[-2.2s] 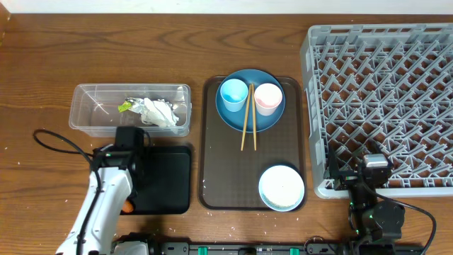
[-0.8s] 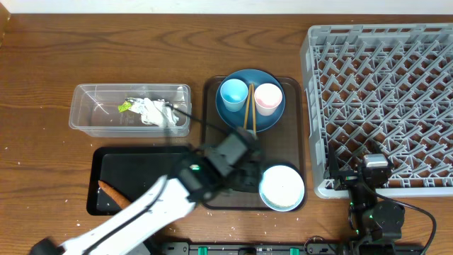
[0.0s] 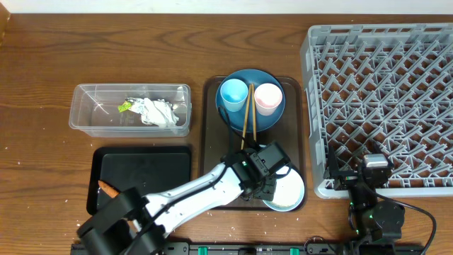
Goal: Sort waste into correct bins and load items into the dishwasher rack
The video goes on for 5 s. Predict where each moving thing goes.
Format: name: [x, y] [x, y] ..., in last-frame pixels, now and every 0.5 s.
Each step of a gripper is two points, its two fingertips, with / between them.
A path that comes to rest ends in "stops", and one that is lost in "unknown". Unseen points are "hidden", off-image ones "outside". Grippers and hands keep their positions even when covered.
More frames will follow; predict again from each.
light blue bowl: [282, 188] [272, 188] [240, 184] [232, 183] [232, 183] hidden [231, 183] stops
white rice: [282, 187] [272, 188] [240, 184] [232, 183] hidden hidden hidden hidden [231, 183] stops
robot's left gripper: [252, 187]/[268, 189] [241, 188]/[248, 189] [206, 178]/[213, 180] [199, 168]/[209, 170] [241, 174]/[252, 176] [247, 188]/[257, 190] [245, 184]/[255, 186] [249, 180]/[259, 182] [247, 182]/[256, 184] [246, 184]/[253, 185] [248, 186]/[254, 187]

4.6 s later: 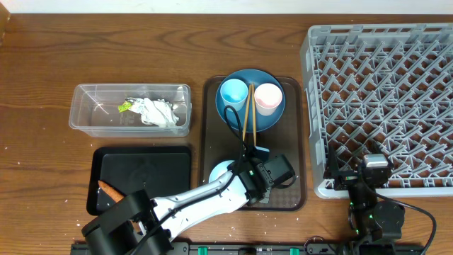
light blue bowl: [231, 183] [231, 183] [231, 183] [231, 183] [231, 183] [228, 182] [224, 182] [219, 179] [194, 168] [157, 166] [148, 169]
white rice: [231, 183] [231, 183] [231, 183] [231, 183] [231, 183] [228, 183] [224, 183] [219, 180] [195, 170] hidden [146, 175]
robot's left gripper: [246, 184]/[253, 185] [249, 187]/[254, 188] [249, 187]/[254, 188] [250, 188]/[252, 188] [250, 188]/[250, 188] [246, 189]/[246, 190] [243, 189]/[244, 189] [239, 185]/[239, 185] [220, 175]/[220, 175] [169, 165]/[170, 165] [159, 165]/[160, 165]

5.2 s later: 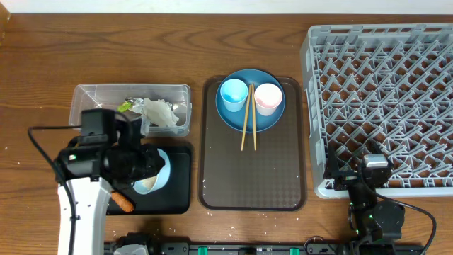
light blue bowl: [147, 170] [161, 167] [158, 164] [150, 162] [150, 164] [152, 163] [154, 163] stops
white rice: [146, 175] [154, 174] [150, 174] [141, 179] [141, 186] stops
robot's left gripper: [161, 164]/[162, 164] [168, 161]/[168, 161] [161, 156]/[161, 156] [144, 154]/[144, 153] [147, 157]/[147, 156] [149, 156]/[149, 156] stops

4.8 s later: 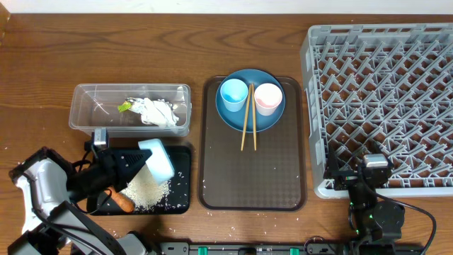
light blue bowl: [157, 161] [156, 161] [159, 165] [173, 156] [193, 156] [206, 169] [224, 168] [231, 171] [234, 174] [237, 177] [241, 178]
robot's left gripper: [152, 155]/[152, 154] [151, 154]/[151, 154] [153, 158]/[153, 157] [162, 151]/[162, 150] [200, 150]/[200, 150] [225, 168]/[225, 168] [244, 171]/[245, 171] [247, 173]/[250, 174] [247, 175]/[256, 176] [207, 151]/[220, 150] [164, 157]/[185, 153]

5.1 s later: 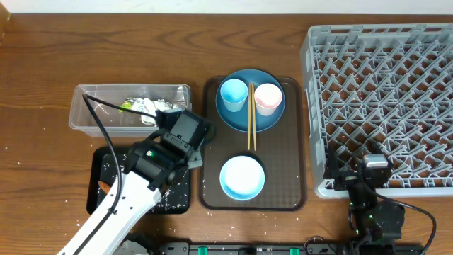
wooden chopstick: [253, 117] [253, 117] [253, 117] [253, 117] [253, 117] [253, 117] [255, 117] [254, 117] [256, 96] [297, 93] [327, 97]
robot's left gripper: [167, 151]/[189, 147] [152, 143]/[172, 137] [119, 153]/[150, 136] stops
robot's right gripper: [331, 146]/[371, 143] [329, 145]/[363, 146] [332, 142]/[366, 147] [287, 133]/[321, 136] [261, 133]/[275, 136] [253, 136]/[262, 138] [255, 139]/[258, 139] [255, 141]/[255, 141] [255, 125]/[255, 125] [305, 130]/[305, 130] [341, 131]/[341, 131]

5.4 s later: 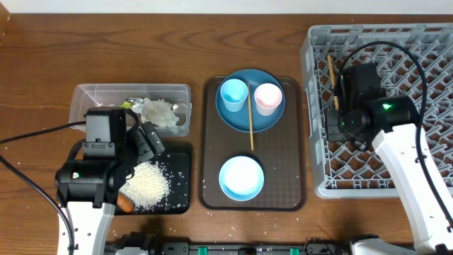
wooden chopstick: [334, 95] [325, 112] [325, 116] stops
wooden chopstick: [251, 116] [251, 116] [251, 116] [251, 116] [251, 116] hidden hidden hidden [273, 86] [326, 91] [329, 103]
robot's right gripper: [340, 128]/[340, 128] [333, 132]/[337, 132] [324, 134]/[338, 133] [281, 129]/[307, 135] [260, 130]/[274, 132] [249, 133]/[260, 134] [253, 140]/[257, 140] [255, 140]/[255, 140] [280, 124]/[280, 124] [331, 130]/[331, 130] [333, 136]/[333, 136]

